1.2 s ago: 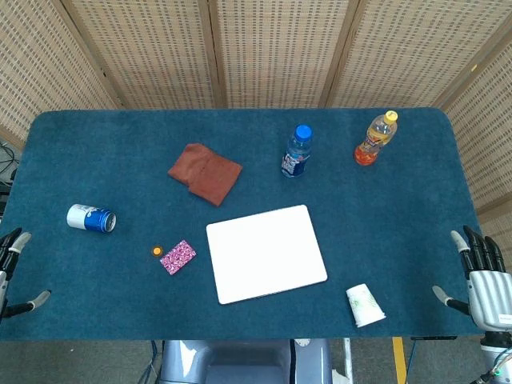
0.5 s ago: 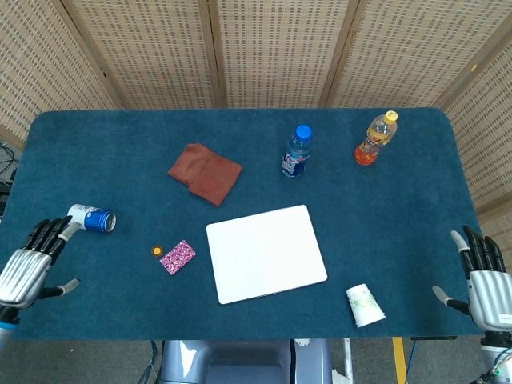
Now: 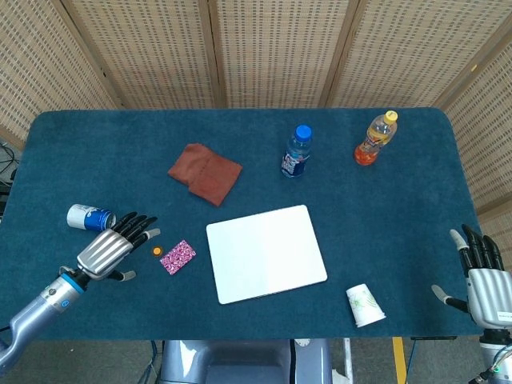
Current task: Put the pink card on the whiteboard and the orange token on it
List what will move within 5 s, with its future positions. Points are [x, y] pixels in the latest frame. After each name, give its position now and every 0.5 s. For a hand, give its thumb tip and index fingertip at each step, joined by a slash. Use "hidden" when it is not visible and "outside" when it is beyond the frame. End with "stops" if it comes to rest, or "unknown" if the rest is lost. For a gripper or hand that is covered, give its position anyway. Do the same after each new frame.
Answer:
pink patterned card: [178, 257] [178, 257] [178, 257] [178, 257] [178, 257] [177, 259] [173, 258] [167, 258] [176, 254] [202, 249] [247, 250]
left robot hand: [134, 274]/[159, 231] [153, 273]/[179, 234] [164, 274]/[190, 236] [166, 275]/[191, 239] [166, 275]/[192, 239] [166, 275]/[187, 242] [162, 274]/[183, 241] [159, 268]/[172, 246] [171, 261]/[179, 245] [196, 257]/[205, 239] [234, 263]/[254, 234]

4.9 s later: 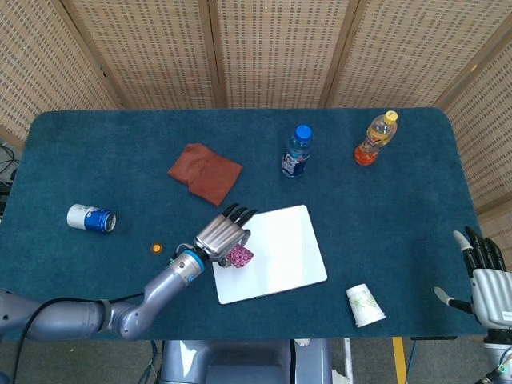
pink patterned card: [238, 255] [259, 243] stops
round orange token: [157, 248] [157, 248] [157, 248] [157, 248] [157, 248] [157, 248] [157, 250] [168, 240] [205, 233] [242, 236] [254, 237]
left robot hand: [229, 263]/[243, 243] [231, 260]/[260, 218] [203, 258]/[226, 221] [164, 256]/[176, 235] [150, 256]/[159, 239] [151, 255]/[159, 240] [152, 256]/[159, 243] [164, 247]/[170, 234] [201, 239]/[208, 226] [237, 244]/[247, 227] [245, 250]/[264, 220]

